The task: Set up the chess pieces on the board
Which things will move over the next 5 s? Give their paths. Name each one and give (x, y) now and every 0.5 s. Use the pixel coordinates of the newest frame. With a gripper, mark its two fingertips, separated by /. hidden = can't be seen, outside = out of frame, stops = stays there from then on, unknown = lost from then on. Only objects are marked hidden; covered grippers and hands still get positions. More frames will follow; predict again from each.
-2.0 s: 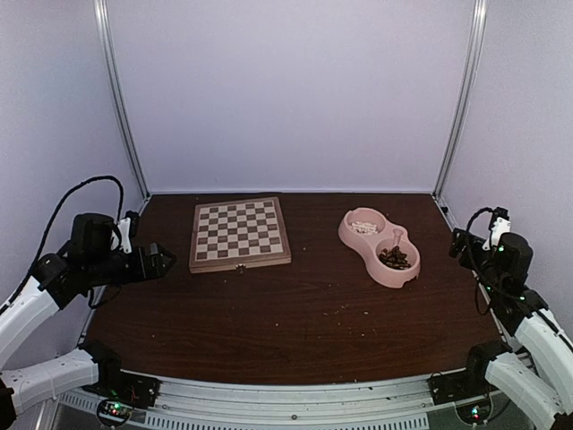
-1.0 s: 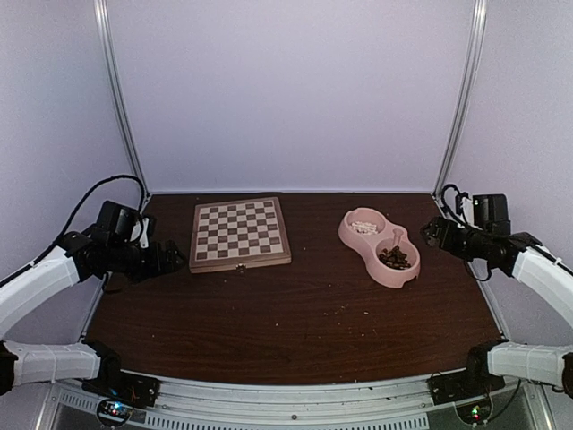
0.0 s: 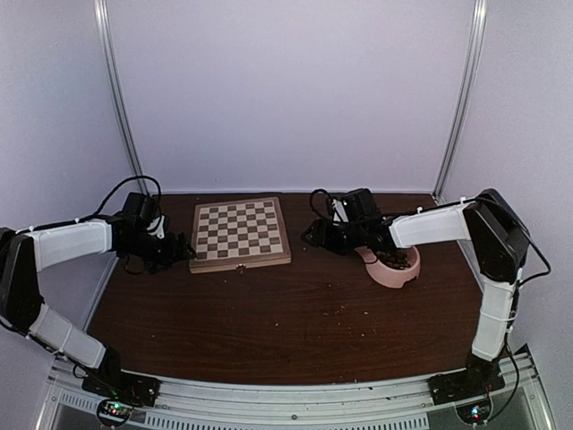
wooden chessboard: (239, 235) (239, 235) (239, 235) (240, 237) (246, 245) (253, 255) (261, 271) (261, 271) (261, 271) (265, 272) (269, 273)
robot's left gripper: (172, 266)/(196, 255) (183, 264)/(201, 256) (185, 264)/(203, 255) (191, 262)/(204, 255) (192, 265)/(201, 260) (203, 304)/(214, 301) (183, 303)/(200, 299) (196, 304)/(212, 298) (202, 305)/(217, 299) (215, 312)/(231, 308) (222, 307)/(239, 307)
robot's right gripper: (301, 238)/(319, 244) (283, 244)/(300, 251) (274, 246)/(290, 252) (276, 248)/(289, 252) (282, 249)/(290, 251) (305, 283)/(315, 284) (317, 282)/(337, 282) (305, 273)/(325, 275) (301, 267)/(324, 271) (300, 273)/(322, 277) (319, 265)/(342, 269)

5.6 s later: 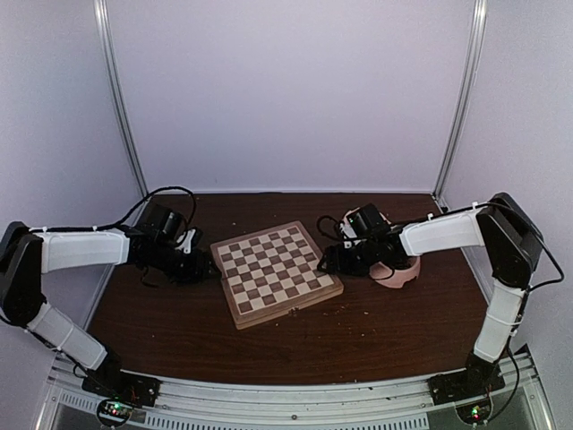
dark chess pawn: hidden hidden hidden hidden (397, 255) (397, 255) (397, 252) (398, 245) (395, 242) (370, 254) (346, 267)
robot's left gripper: (204, 280)/(221, 276) (215, 291)/(231, 285) (222, 297)/(238, 292) (211, 302)/(229, 298) (196, 281)/(214, 280) stops
robot's right gripper: (318, 268)/(339, 270) (315, 274)/(332, 275) (318, 288)/(334, 288) (330, 283)/(348, 282) (383, 243)/(394, 243) (392, 246)/(399, 247) (390, 246)/(397, 248) (390, 248)/(393, 249) (401, 231)/(404, 231) (397, 228)/(400, 228) (345, 261)/(348, 259)

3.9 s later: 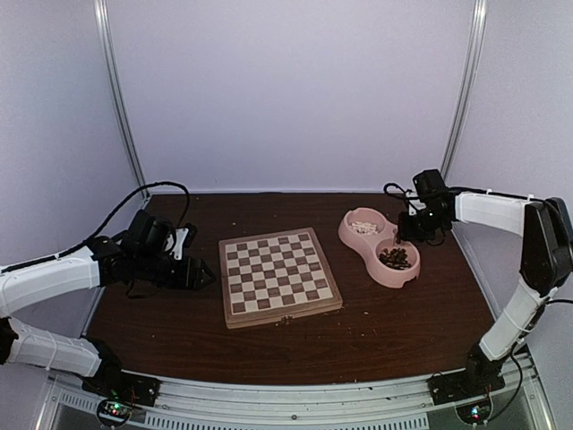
dark chess pawn: (398, 240) (374, 253) (349, 265) (332, 286) (322, 291) (320, 285) stops
robot's right gripper: (398, 236)/(401, 236) (401, 227)/(404, 227) (352, 255)/(354, 253) (326, 289)/(328, 287) (321, 287)/(324, 284) (318, 281)/(320, 279) (317, 279)/(320, 276) (314, 283)/(324, 274) (320, 265)/(331, 257) (354, 245)/(367, 241) (381, 235)/(394, 235)

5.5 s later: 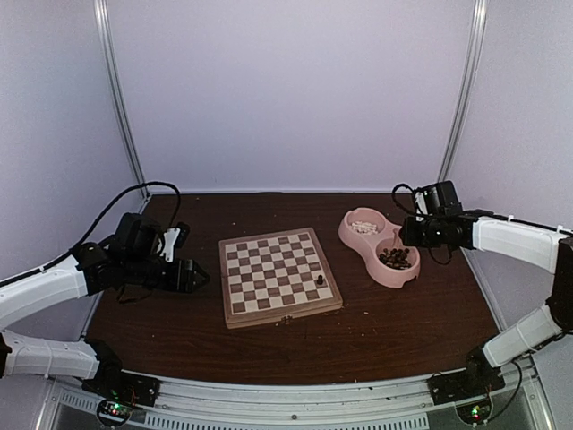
dark chess pawn: (387, 255) (387, 255) (387, 255) (387, 255) (387, 255) (387, 255) (387, 245) hidden (297, 284) (287, 286) (288, 290)
robot's right gripper: (400, 233)/(410, 234) (389, 239)/(397, 239) (383, 245)/(391, 244) (381, 249)/(389, 248) (382, 250)/(389, 248) (383, 250)/(387, 249) (388, 232)/(392, 231) (340, 245)/(344, 242) (298, 277)/(302, 274) (285, 283)/(289, 279) (281, 283)/(289, 276)

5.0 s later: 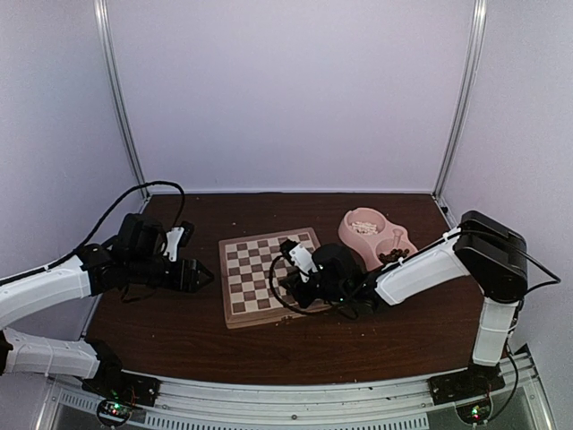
robot's left gripper: (196, 276)/(213, 278) (218, 285)/(236, 290) (254, 277)/(274, 287) (273, 276)/(292, 287) (278, 280)/(295, 289) (284, 284)/(295, 290) (287, 286)/(290, 288) (275, 279)/(278, 281) (243, 291)/(246, 292) (233, 294)/(236, 295) (235, 293)/(238, 294)
robot's right gripper: (281, 283)/(288, 277) (300, 246)/(314, 238) (359, 228)/(373, 224) (362, 231)/(378, 230) stops

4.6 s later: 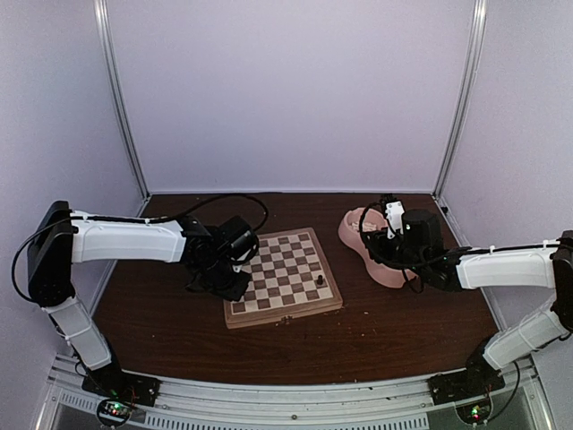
tall dark chess piece: hidden hidden hidden hidden hidden hidden (395, 254) (395, 254) (395, 254) (397, 245) (397, 231)
robot's left gripper: (234, 294)/(237, 295) (235, 293)/(238, 294) (234, 293)/(237, 294) (230, 291)/(242, 296) (228, 277)/(247, 284) (221, 258)/(239, 265) (213, 251)/(230, 258) (208, 248)/(225, 256) (209, 244)/(226, 254) (213, 247)/(230, 257) (217, 250)/(234, 260)
robot's right gripper: (365, 234)/(382, 230) (364, 235)/(382, 231) (364, 235)/(382, 231) (364, 235)/(381, 231) (365, 234)/(383, 230) (387, 232)/(398, 231) (400, 226)/(408, 228) (405, 244)/(413, 250) (401, 250)/(407, 256) (406, 247)/(409, 250) (399, 220)/(403, 223)

